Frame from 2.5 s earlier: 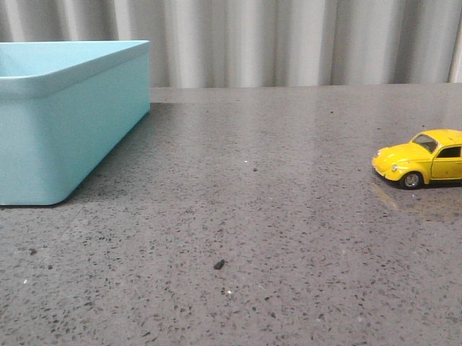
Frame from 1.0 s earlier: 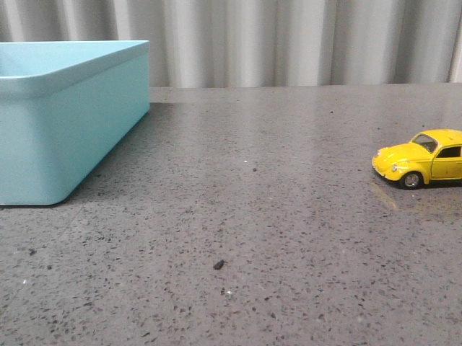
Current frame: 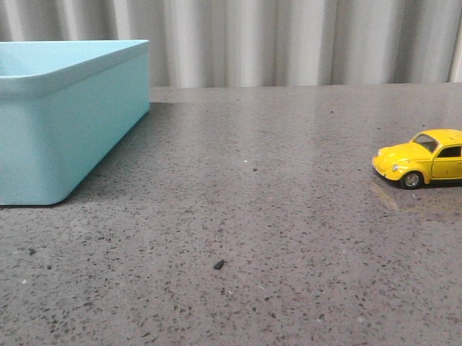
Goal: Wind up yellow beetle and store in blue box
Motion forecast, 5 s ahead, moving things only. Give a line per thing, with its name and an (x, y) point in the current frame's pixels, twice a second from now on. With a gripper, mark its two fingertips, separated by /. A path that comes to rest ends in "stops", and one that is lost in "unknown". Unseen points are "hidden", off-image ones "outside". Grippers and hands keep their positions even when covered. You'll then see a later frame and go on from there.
yellow toy beetle car: (435, 159) (435, 159) (435, 159) (435, 159) (433, 159) (439, 159) (447, 159) (461, 157) (456, 157) (369, 161) (178, 172)
right black gripper: outside outside outside (457, 106)/(445, 101) (451, 132)/(438, 127) (454, 137)/(442, 132) (459, 136)/(448, 131) outside outside outside outside

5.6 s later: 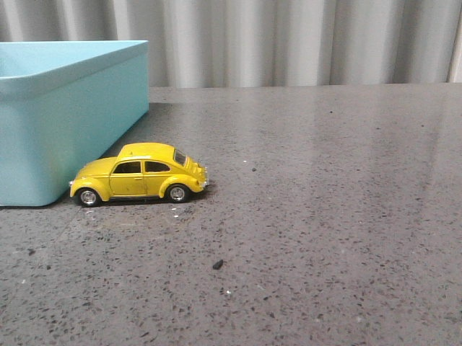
yellow toy beetle car: (139, 174) (139, 174) (139, 174) (139, 174) (139, 174) (138, 174) (136, 174) (134, 174) (134, 174) (134, 174) (143, 151)
left black gripper: outside outside outside outside (167, 148)/(185, 112) (169, 159)/(181, 125) (170, 170)/(177, 137) (171, 179)/(174, 146) (166, 178)/(167, 148) (144, 182)/(149, 154) (131, 185)/(139, 157)

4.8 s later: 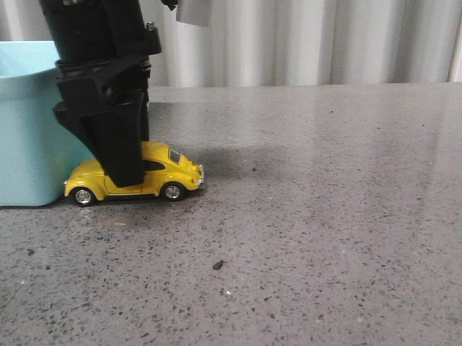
yellow toy beetle car: (134, 174) (156, 116) (177, 59) (199, 1) (100, 21) (1, 40) hidden hidden hidden hidden hidden
left black gripper: (131, 185)/(139, 157) outside outside outside outside (3, 61)/(1, 49) (8, 127)/(11, 116) outside outside outside outside

